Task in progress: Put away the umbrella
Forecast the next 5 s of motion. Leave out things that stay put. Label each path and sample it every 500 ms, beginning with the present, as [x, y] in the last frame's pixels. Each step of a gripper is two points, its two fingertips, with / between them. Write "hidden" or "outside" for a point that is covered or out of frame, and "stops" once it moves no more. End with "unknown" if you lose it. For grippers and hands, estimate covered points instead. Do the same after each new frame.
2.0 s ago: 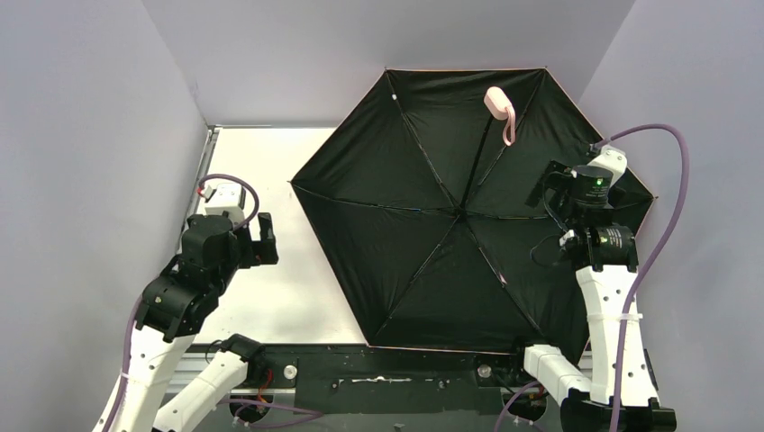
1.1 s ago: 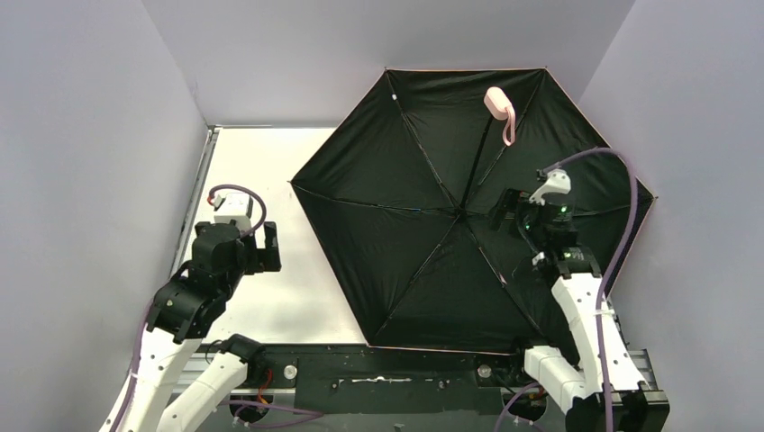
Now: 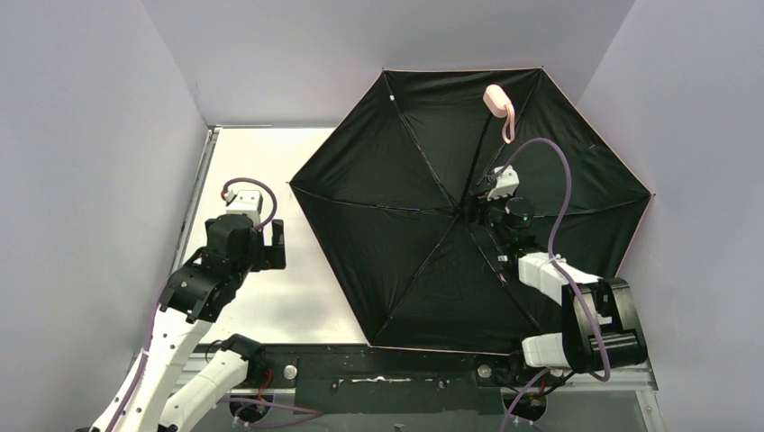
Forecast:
pink umbrella with black lining: [468, 206] [468, 206] [456, 205] [477, 182] [505, 140] [490, 123] [462, 118] [453, 117] [454, 117] [446, 115] [423, 110]
robot's left gripper: [237, 246]/[280, 247] [239, 246]/[281, 247] [239, 246]/[280, 247] [237, 241]/[279, 242] [216, 194]/[264, 200] [230, 174]/[276, 187] [293, 178]/[326, 195] [335, 192]/[353, 204] [357, 201]/[359, 203] stops
robot's right gripper: [465, 198]/[487, 193] [457, 196]/[468, 192] [455, 190]/[461, 188] [463, 173]/[468, 170] [450, 134]/[454, 129] [441, 117]/[442, 112] [414, 116]/[413, 111] [409, 119]/[408, 114] [410, 121]/[408, 116] [416, 134]/[414, 117] [421, 171]/[437, 148]

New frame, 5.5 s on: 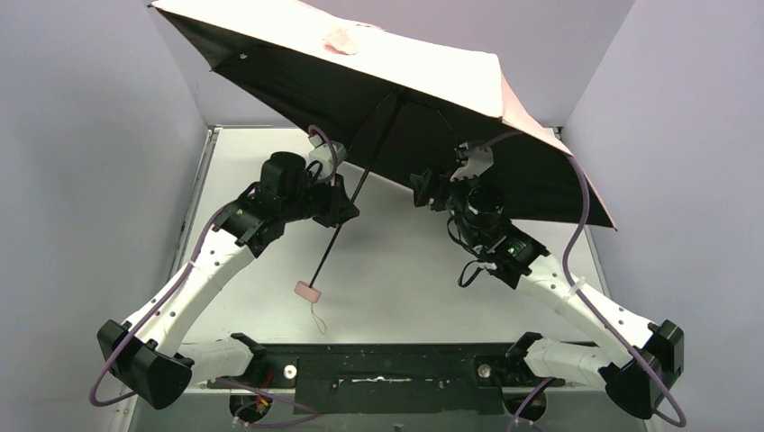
pink umbrella with black lining: [398, 105] [405, 101] [404, 100] [400, 98] [397, 96] [391, 99] [381, 101] [365, 90] [355, 84] [354, 115] [349, 119]
robot's left gripper: [356, 209]/[358, 210] [358, 203]/[360, 204] [361, 203]/[363, 204] [363, 202]/[365, 203] [362, 201]/[364, 202] [360, 205]/[368, 210] [361, 188]/[375, 198] [377, 171]/[388, 178] [390, 161]/[395, 167] [384, 162]/[385, 163] [372, 171]/[374, 172]
robot's right gripper: [413, 174]/[440, 170] [400, 152]/[417, 164] [378, 127]/[390, 139] [380, 118]/[396, 130] [381, 119]/[389, 124] [378, 123]/[383, 125] [372, 127]/[376, 129] [367, 110]/[367, 111] [367, 111]/[365, 111] [366, 113]/[364, 114] [371, 139]/[375, 141]

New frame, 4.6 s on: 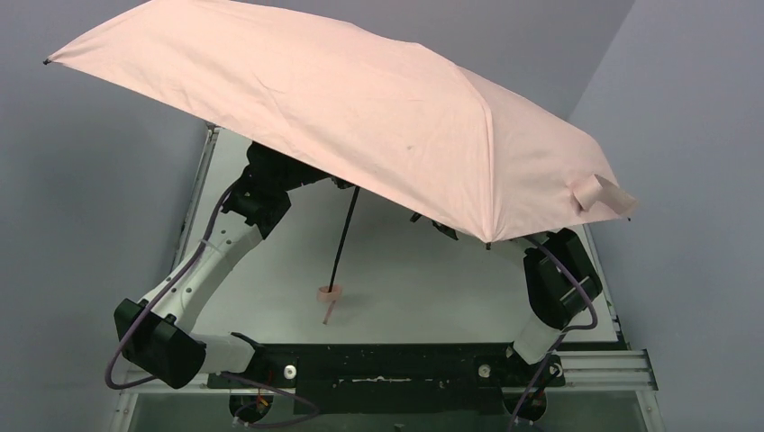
pink umbrella with black lining: [355, 122] [348, 118] [341, 111] [335, 103] [336, 106] [340, 110] [341, 109] [340, 106] [341, 104] [341, 102] [371, 122]
robot's left gripper: [383, 163]/[384, 164] [370, 172]/[372, 173] [362, 170]/[364, 171] [359, 169]/[361, 170] [354, 174]/[357, 175] stops
robot's right gripper: [367, 114]/[365, 115] [374, 146]/[381, 148] [391, 193]/[409, 193] [391, 205]/[414, 199] [401, 178]/[430, 175] [380, 145]/[401, 151] [362, 112]/[379, 121] [356, 106]/[370, 117] [353, 97]/[366, 107] [356, 98]/[359, 100] [357, 117]/[362, 121]

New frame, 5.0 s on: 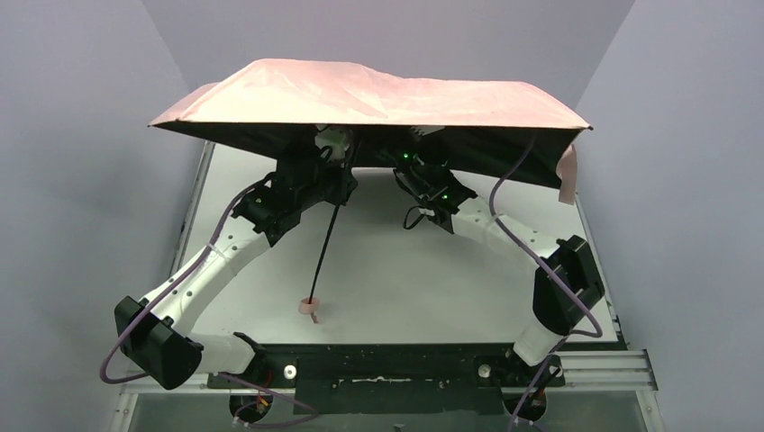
pink umbrella with black lining: [372, 123] [375, 137] [391, 155] [443, 128] [453, 121] [458, 119] [444, 133] [421, 158] [404, 184] [396, 188] [387, 192]
robot's left gripper: [353, 180]/[356, 181] [346, 213]/[349, 214] [350, 193]/[373, 208] [339, 255]/[365, 269] [333, 275]/[358, 289] [343, 286]/[350, 290] [345, 271]/[352, 276] [355, 239]/[363, 244] [354, 232]/[362, 237] [352, 234]/[360, 239] [345, 234]/[369, 246]
robot's right gripper: [358, 120]/[363, 123] [352, 176]/[357, 179] [371, 171]/[376, 175] [412, 143]/[416, 148] [425, 137]/[428, 142] [426, 135]/[429, 141] [440, 135]/[443, 141] [376, 209]/[379, 214] [360, 212]/[364, 217] [354, 218]/[358, 222] [352, 226]/[356, 230]

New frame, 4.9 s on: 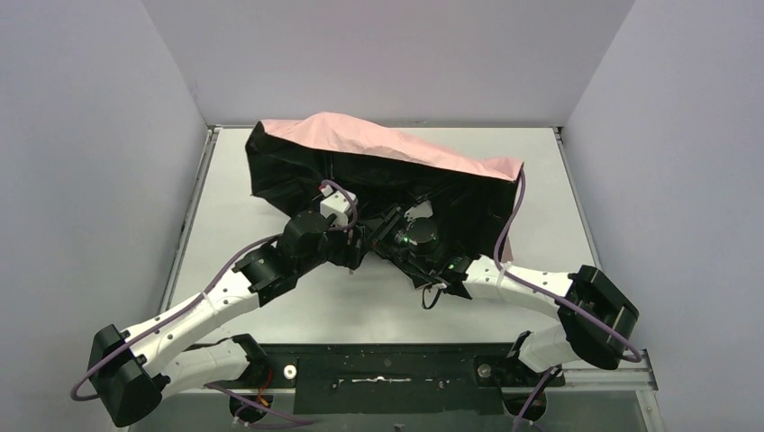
pink umbrella with black lining: [387, 191] [388, 195] [388, 197] [399, 196] [398, 198] [399, 197] [396, 205] [389, 222] [383, 237] stops
robot's left gripper: [346, 234]/[368, 245] [353, 239]/[370, 248] [359, 256]/[366, 259] [360, 259]/[364, 261] [354, 251]/[373, 260] [364, 249]/[372, 253] [357, 252]/[365, 256] [356, 263]/[364, 266] [344, 264]/[370, 274] [342, 265]/[363, 278] [344, 259]/[361, 273]
robot's right gripper: [351, 223]/[356, 227] [355, 229]/[359, 233] [356, 230]/[361, 234] [364, 232]/[369, 236] [364, 234]/[369, 238] [364, 234]/[369, 237] [380, 235]/[390, 243] [424, 240]/[451, 248] [445, 233]/[487, 235] [431, 224]/[462, 217] [426, 232]/[448, 230]

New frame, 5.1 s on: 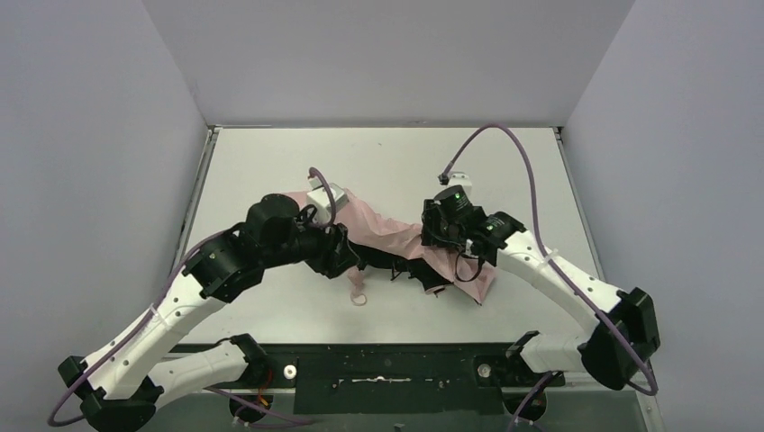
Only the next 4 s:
robot's left gripper: [344, 245]/[358, 257] [313, 182]/[335, 187] [328, 210]/[339, 212] [361, 228]/[368, 229] [351, 217]/[365, 218] [279, 170]/[301, 169] [269, 196]/[286, 194] [279, 212]/[290, 212] [310, 229]/[319, 228]
robot's right gripper: [424, 235]/[443, 235] [407, 234]/[423, 236] [403, 235]/[418, 238] [390, 237]/[405, 241] [390, 231]/[409, 234] [456, 215]/[479, 218] [471, 233]/[485, 235] [455, 245]/[468, 245] [427, 250]/[438, 250]

